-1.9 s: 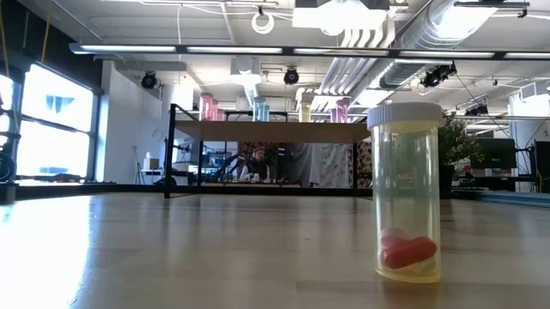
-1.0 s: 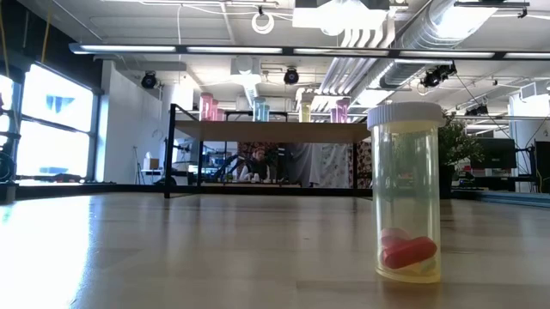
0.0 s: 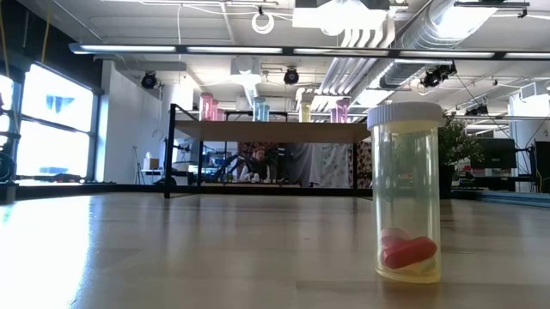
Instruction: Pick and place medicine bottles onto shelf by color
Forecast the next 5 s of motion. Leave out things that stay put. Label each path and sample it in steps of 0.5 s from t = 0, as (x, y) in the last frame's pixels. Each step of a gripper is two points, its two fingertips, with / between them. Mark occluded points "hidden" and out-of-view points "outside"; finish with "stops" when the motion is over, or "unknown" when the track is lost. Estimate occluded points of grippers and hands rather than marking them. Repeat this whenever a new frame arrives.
purple medicine bottle: hidden hidden hidden hidden (325, 14) (324, 15) (329, 12) (337, 8) (369, 20) (356, 74) (347, 100)
robot's left gripper: outside outside outside (319, 6)/outside (332, 13)/(335, 6) (332, 12)/(335, 6) (332, 12)/(335, 5) (329, 5)/outside outside outside outside
robot's right gripper: outside outside outside outside outside outside/(325, 7) outside/(326, 3) outside/(336, 0) outside/(380, 1) (356, 58)/(358, 64) (341, 90)/(343, 94)

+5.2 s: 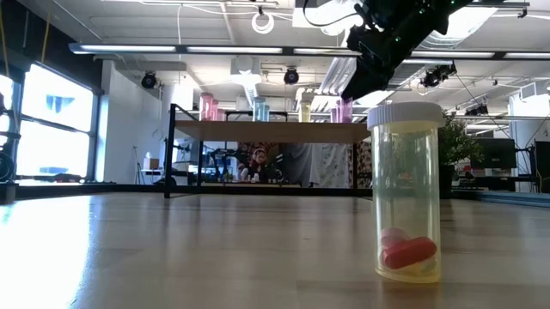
robot's left gripper: outside outside outside outside outside (226, 14)/outside (191, 20)/outside (114, 3)/outside outside outside outside
robot's right gripper: (341, 97)/(342, 99) (341, 100)/(343, 103) (342, 99)/(345, 103) (349, 77)/(352, 84) (356, 39)/(359, 53) (361, 28)/(368, 44) (360, 32)/(367, 47) (364, 44)/(368, 56) (362, 52)/(365, 62) stops

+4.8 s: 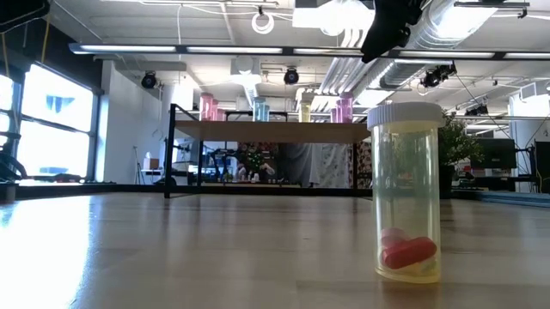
robot's left gripper: outside outside outside outside outside outside outside outside outside (300, 148)/(318, 128) (372, 100)/(382, 85)
robot's right gripper: (362, 55)/(363, 63) (363, 55)/(363, 63) (363, 55)/(363, 63) (362, 55)/(363, 63) (362, 55)/(363, 63) (362, 55)/(363, 63) (362, 55)/(364, 63) (362, 55)/(364, 63) (365, 51)/(364, 60) (395, 8)/(381, 26) outside

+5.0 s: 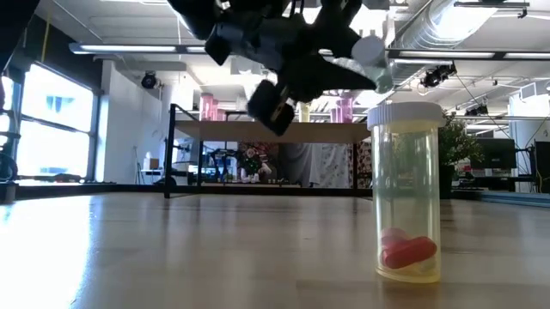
green medicine bottle: (373, 64) (396, 28) (398, 14) (397, 15) (391, 32) (389, 38) (390, 32) (391, 29) (390, 29) stops
robot's left gripper: (372, 100)/(382, 85) (395, 57)/(398, 45) (400, 34)/(400, 23) (399, 34)/(399, 23) (391, 53)/(391, 43) (383, 57)/(382, 48) (390, 47)/(389, 38) (390, 46)/(389, 36) (391, 52)/(390, 35) (383, 55)/(383, 34) (373, 61)/(374, 41)
robot's right gripper: outside outside outside (408, 16)/(381, 12) (403, 32)/(379, 26) (397, 40)/(377, 31) (396, 36)/(378, 26) (392, 34)/(381, 28) (392, 33)/(381, 28) (389, 34)/(379, 29) (386, 33)/(378, 29)

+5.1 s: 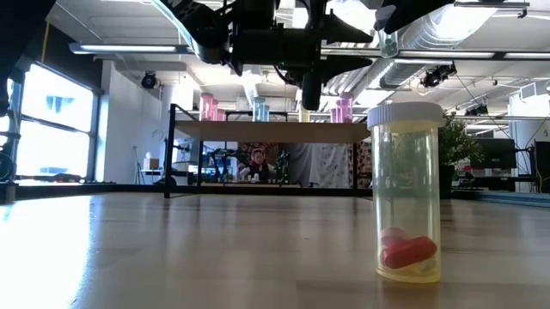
green medicine bottle: (387, 32) (387, 30) (355, 13) (318, 18) (282, 24) (257, 48) (253, 92) (257, 105) stops
robot's left gripper: (370, 64)/(371, 44) (354, 45)/(355, 23) (318, 23)/(324, 5) (255, 11)/outside (221, 39)/(228, 30) (209, 39)/(217, 33) stops
robot's right gripper: (385, 32)/(378, 29) (382, 29)/(379, 30) (351, 3)/(353, 9) (299, 8)/(305, 14) (254, 21)/(261, 26) (256, 27)/(262, 30) (245, 81)/(251, 83) (251, 95)/(256, 97) (253, 98)/(258, 100) stops

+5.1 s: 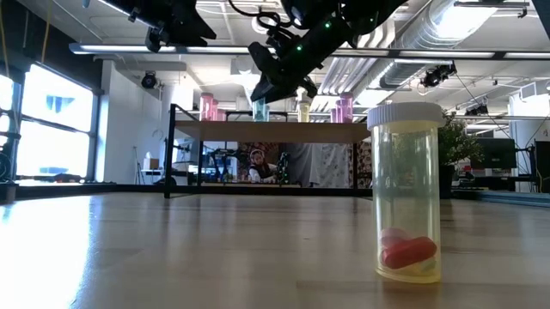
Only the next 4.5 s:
robot's right gripper: (252, 99)/(258, 101) (254, 100)/(259, 102) (254, 101)/(259, 103) (251, 101)/(257, 104) (250, 104)/(256, 106) (252, 106)/(257, 108) (253, 105)/(261, 107) (251, 105)/(262, 109) (255, 109)/(265, 113) (254, 111)/(265, 116)

